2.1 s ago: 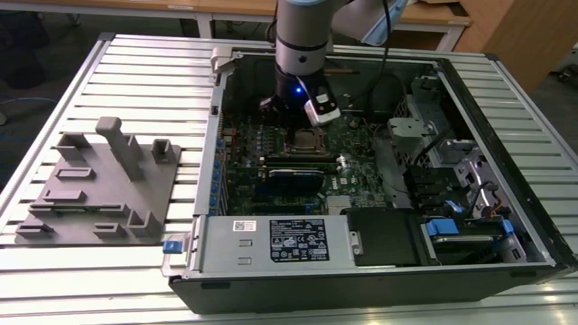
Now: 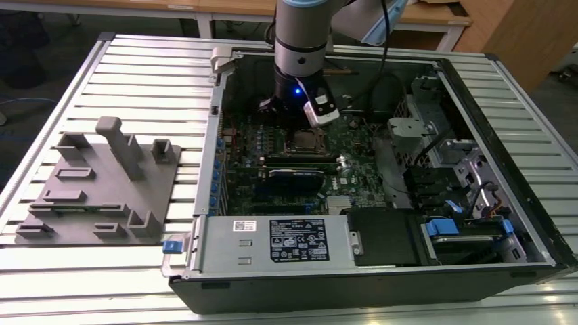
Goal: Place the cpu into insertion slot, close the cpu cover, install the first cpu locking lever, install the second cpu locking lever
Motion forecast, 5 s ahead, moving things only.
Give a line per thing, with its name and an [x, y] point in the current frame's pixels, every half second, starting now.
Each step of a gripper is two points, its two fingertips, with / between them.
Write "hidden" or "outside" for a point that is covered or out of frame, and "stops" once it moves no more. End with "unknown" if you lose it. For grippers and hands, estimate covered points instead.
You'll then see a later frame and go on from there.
gripper: [290, 145]/[290, 145] [290, 145]/[290, 145] [290, 144]/[290, 144] [291, 142]/[291, 142] [291, 141]/[291, 141] [293, 141]/[293, 141] [298, 141]/[298, 141] [303, 141]/[303, 141] stops

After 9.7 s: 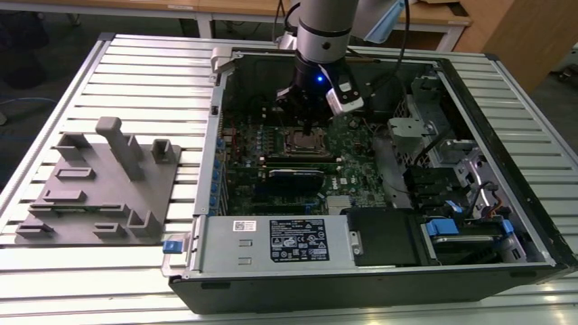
gripper: [306, 137]/[306, 137] [305, 137]/[305, 137] [303, 137]/[303, 137] [301, 137]/[301, 137] [299, 137]/[299, 137] [298, 137]/[298, 137] stops

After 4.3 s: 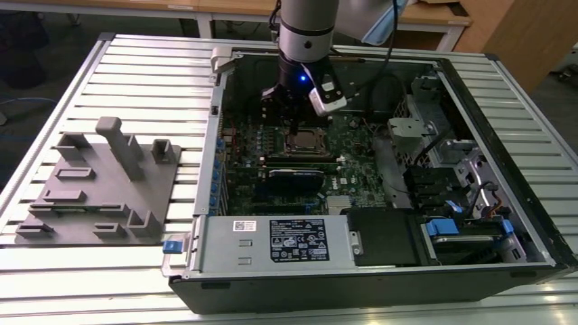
gripper: [294, 137]/[294, 137] [294, 137]/[294, 137] [294, 135]/[294, 135] [294, 133]/[294, 133] [294, 132]/[294, 131] [295, 130]/[294, 130] [295, 129]/[295, 129] [295, 128]/[295, 128] [294, 128]/[294, 128] [291, 128]/[291, 128] [286, 128]/[286, 128]

